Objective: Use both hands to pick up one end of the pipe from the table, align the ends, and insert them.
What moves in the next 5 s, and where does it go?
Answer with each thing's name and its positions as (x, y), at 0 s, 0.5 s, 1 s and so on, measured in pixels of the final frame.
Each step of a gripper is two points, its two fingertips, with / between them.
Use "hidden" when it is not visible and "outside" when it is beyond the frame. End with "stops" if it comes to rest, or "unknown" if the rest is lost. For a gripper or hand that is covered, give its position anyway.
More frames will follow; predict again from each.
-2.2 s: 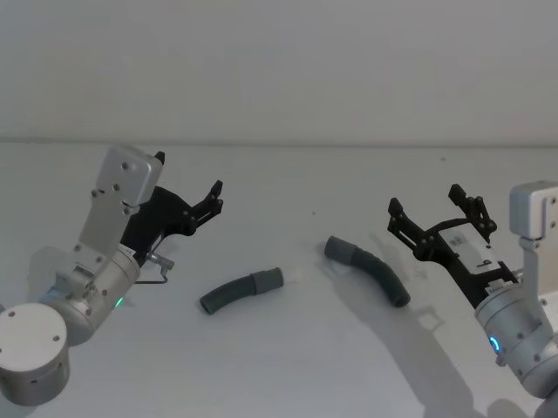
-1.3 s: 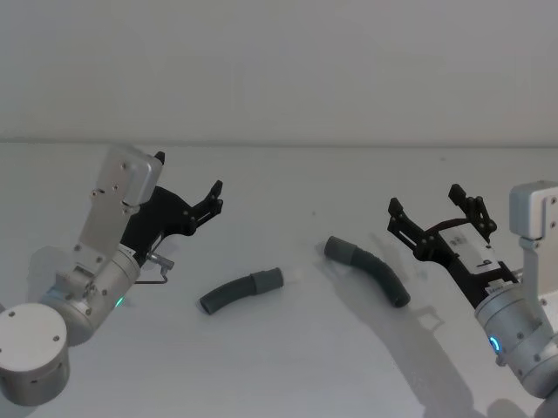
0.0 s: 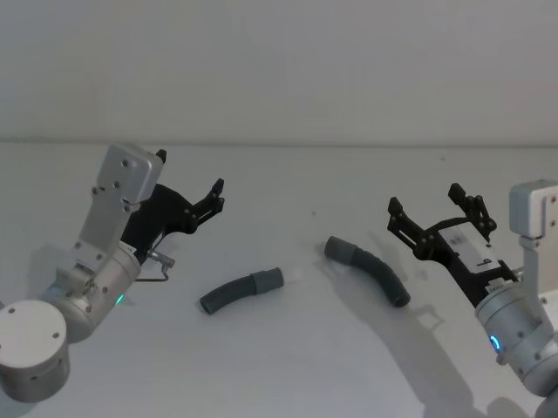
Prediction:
robot's left gripper: (165, 151)/(220, 181) (188, 147)/(239, 182) (203, 167)/(251, 206) (209, 191)/(255, 231) (223, 214)/(263, 256) (219, 229)/(254, 273) (226, 245)/(255, 292) (230, 251)/(256, 299) (232, 254)/(258, 302) (233, 262)/(259, 310) (233, 265)/(259, 312)
robot's right gripper: (393, 202)/(451, 188) (384, 206)/(438, 184) (378, 221)/(426, 198) (368, 231)/(413, 211) (364, 243)/(406, 224) (356, 256)/(396, 234) (351, 264)/(391, 242) (355, 271)/(396, 250) (359, 279)/(400, 259) stops

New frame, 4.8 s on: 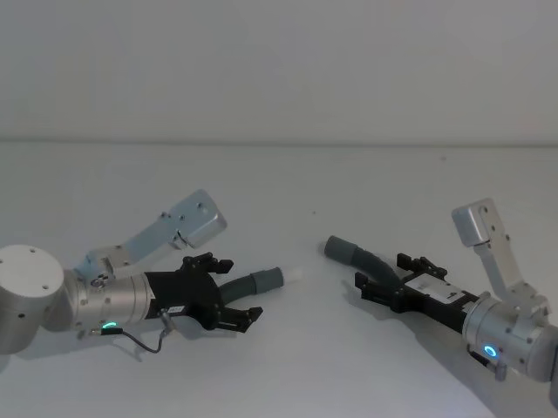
robot's left gripper: (233, 264)/(259, 311) (237, 271)/(257, 307) (241, 281)/(250, 297) (241, 281)/(251, 297) (236, 271)/(257, 308) (232, 276)/(258, 323) (231, 280)/(257, 327) stops

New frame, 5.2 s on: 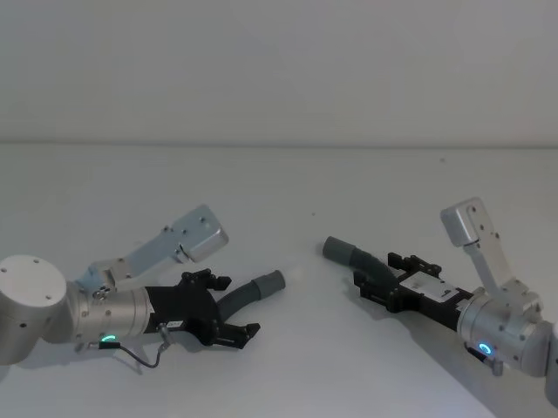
gray hose with white connector: (252, 292) (252, 292) (252, 292) (252, 292) (252, 292) (252, 294) (253, 295) (255, 299) (255, 300) (258, 272) (262, 239)
gray corrugated hose: (367, 267) (365, 267) (363, 266) (363, 266) (363, 266) (363, 266) (363, 266) (363, 266) (363, 266) (377, 260) (396, 252)
robot's left gripper: (230, 282)/(256, 329) (230, 282)/(256, 329) (234, 286)/(255, 326) (234, 288)/(254, 323) (235, 290)/(252, 321) (236, 292)/(251, 318) (237, 294)/(249, 316) (238, 296)/(247, 313) (238, 297)/(247, 313) (240, 285)/(249, 301) (246, 232)/(254, 250)
robot's right gripper: (356, 277)/(389, 259) (366, 272)/(380, 264) (367, 272)/(378, 265) (367, 272)/(379, 265) (367, 272)/(379, 265) (367, 272)/(379, 265) (367, 272)/(379, 265) (367, 272)/(379, 265) (367, 272)/(379, 265) (373, 268)/(384, 261) (402, 258)/(414, 249)

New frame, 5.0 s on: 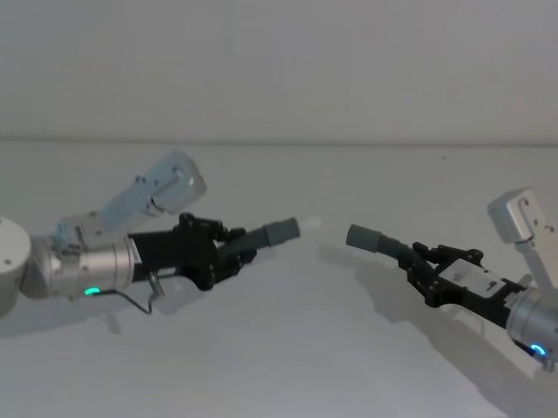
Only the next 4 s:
gray hose with white connector: (262, 239) (266, 215) (264, 212) stops
gray corrugated hose: (396, 252) (409, 259) (414, 245) (409, 234) (400, 226) (393, 222) (389, 220) stops
robot's left gripper: (246, 232)/(254, 250) (250, 208)/(255, 228) (249, 203)/(252, 224) stops
robot's right gripper: (402, 258)/(414, 249) (416, 265)/(427, 254) (422, 251)/(433, 239) (416, 241)/(428, 229) (409, 234)/(420, 220) (403, 229)/(414, 214) (398, 229)/(409, 214) stops

